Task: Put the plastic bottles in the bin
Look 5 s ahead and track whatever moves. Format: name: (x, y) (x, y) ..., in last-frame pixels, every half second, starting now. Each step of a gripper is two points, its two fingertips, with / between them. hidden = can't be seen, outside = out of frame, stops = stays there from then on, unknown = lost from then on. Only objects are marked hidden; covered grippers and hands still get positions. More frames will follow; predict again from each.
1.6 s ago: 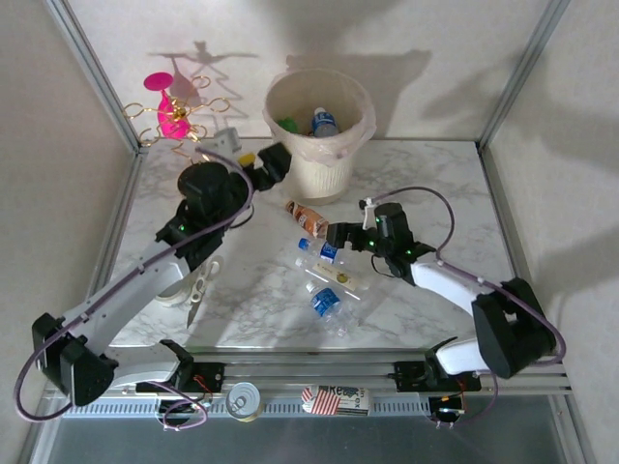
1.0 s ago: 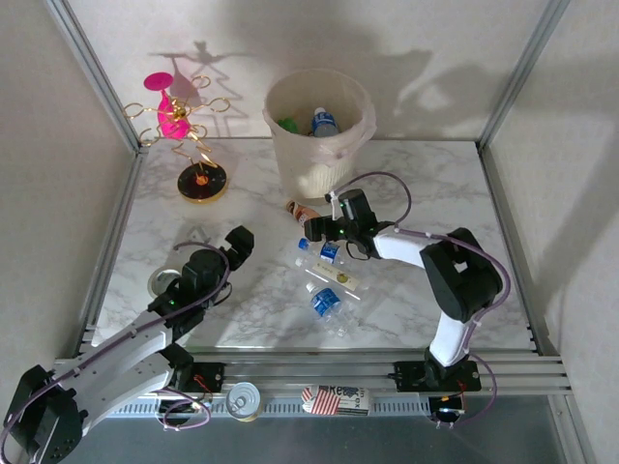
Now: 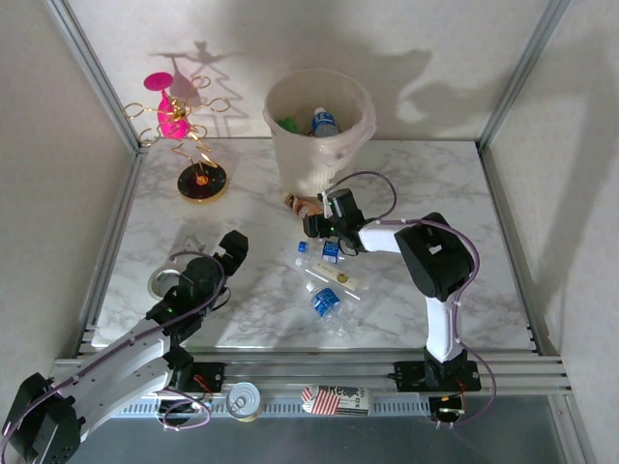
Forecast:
brown tea bottle: (308, 212) (311, 209) (315, 207) (322, 166) (325, 97) (317, 97) (318, 115) (319, 129) stops
robot's left gripper: (223, 254)/(239, 233) (223, 254)/(239, 233) (219, 254)/(234, 232) (220, 251)/(236, 229) (224, 252)/(240, 231) (219, 256)/(235, 235) (218, 257)/(234, 236) (226, 260)/(243, 239) (247, 256)/(266, 238) (263, 248)/(283, 231) (263, 248)/(284, 230)
robot's right gripper: (308, 223)/(326, 220) (311, 219)/(327, 216) (319, 224)/(336, 219) (325, 188)/(344, 181) (328, 121)/(350, 116) (318, 114)/(339, 110) (315, 114)/(347, 108) (329, 148)/(363, 138) (329, 222)/(358, 211) (333, 251)/(362, 240) (330, 260)/(357, 247)

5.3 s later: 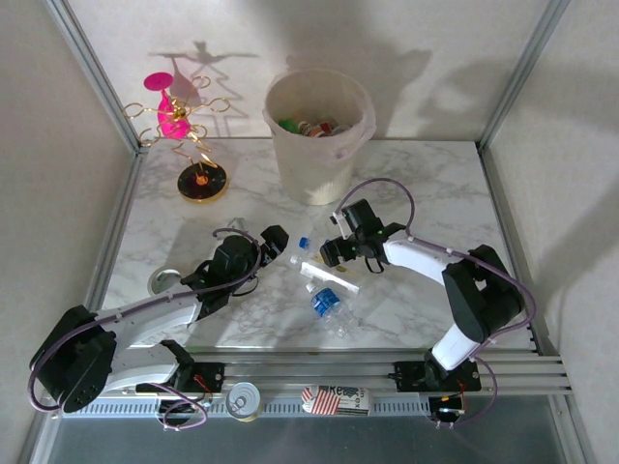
blue-capped clear bottle with blue label: (327, 248) (326, 239) (327, 231) (328, 227) (329, 224) (334, 199) (331, 126) (313, 89) (303, 94) (307, 100) (309, 102)
robot's left gripper: (262, 249)/(283, 231) (262, 249)/(283, 232) (263, 252)/(285, 235) (265, 251)/(287, 234) (267, 252)/(289, 235) (259, 244)/(280, 227) (233, 248)/(253, 230) (219, 257)/(238, 239) (216, 261)/(234, 242) (228, 262)/(246, 244) (254, 261)/(275, 244)
robot's right gripper: (328, 254)/(356, 241) (327, 253)/(353, 240) (323, 246)/(348, 231) (325, 240)/(346, 227) (327, 242)/(342, 233) (328, 218)/(344, 210) (323, 149)/(341, 142) (304, 107)/(322, 104) (303, 104)/(331, 100) (311, 167)/(338, 155) (309, 259)/(331, 244)

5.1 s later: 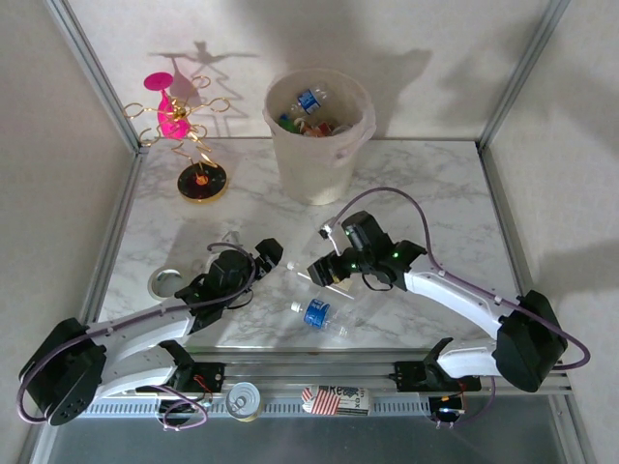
square clear bottle with cream label: (325, 278) (325, 278) (325, 278) (327, 273) (327, 265) (323, 253) (329, 170) (335, 86) (317, 80) (304, 93) (299, 105)
robot's left gripper: (257, 261)/(277, 244) (262, 261)/(282, 243) (268, 258)/(287, 240) (268, 258)/(287, 240) (268, 258)/(287, 240) (266, 256)/(286, 238) (245, 259)/(262, 240) (231, 264)/(246, 244) (232, 266)/(248, 247) (232, 264)/(250, 245) (235, 263)/(253, 245)
robot's right gripper: (312, 270)/(334, 255) (321, 281)/(347, 266) (324, 288)/(349, 272) (324, 285)/(345, 271) (326, 282)/(342, 271) (324, 271)/(338, 262) (318, 225)/(334, 217) (325, 116)/(344, 112) (302, 96)/(319, 94) (295, 107)/(321, 104) (309, 113)/(343, 107)

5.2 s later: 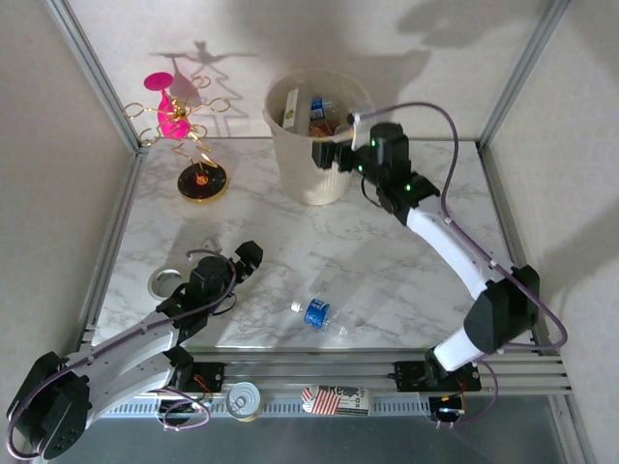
white-capped clear bottle with blue label: (323, 317) (323, 317) (323, 317) (323, 318) (322, 315) (325, 287) (327, 214) (331, 125) (330, 100) (323, 104) (326, 111)
robot's left gripper: (236, 263)/(256, 245) (249, 264)/(271, 247) (262, 261)/(283, 243) (277, 255)/(298, 238) (275, 252)/(296, 235) (263, 250)/(283, 233) (237, 255)/(254, 236) (218, 259)/(234, 239) (215, 261)/(231, 240) (214, 262)/(231, 241) (210, 259)/(228, 237)
robot's right gripper: (316, 143)/(350, 136) (319, 234)/(347, 219) (307, 299)/(330, 279) (305, 327)/(327, 302) (307, 322)/(319, 304) (308, 298)/(323, 284) (309, 209)/(327, 201) (308, 106)/(327, 100) (313, 84)/(330, 85) (310, 87)/(332, 88) (336, 85)/(370, 81)

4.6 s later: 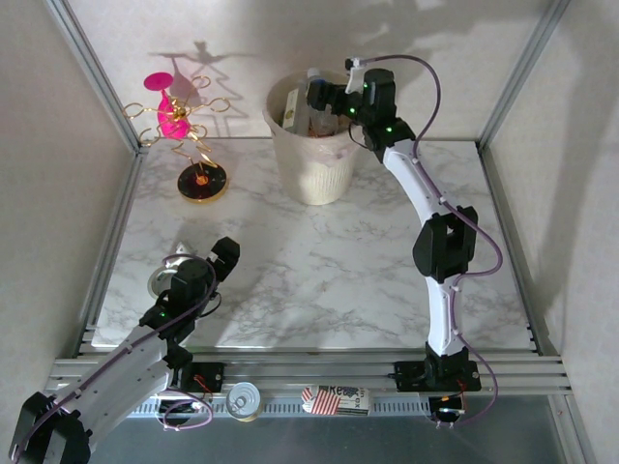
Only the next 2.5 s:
white-capped clear bottle with blue label: (321, 104) (327, 113) stops
robot's left gripper: (214, 262)/(231, 241) (206, 254)/(225, 232) (175, 236)/(202, 214) (160, 233)/(192, 214) (167, 232)/(200, 218) (163, 236)/(197, 224)
robot's right gripper: (311, 86)/(336, 87) (345, 101)/(381, 96) (381, 208)/(415, 210) (388, 212)/(422, 213) (405, 222)/(440, 225) (420, 222)/(453, 227)

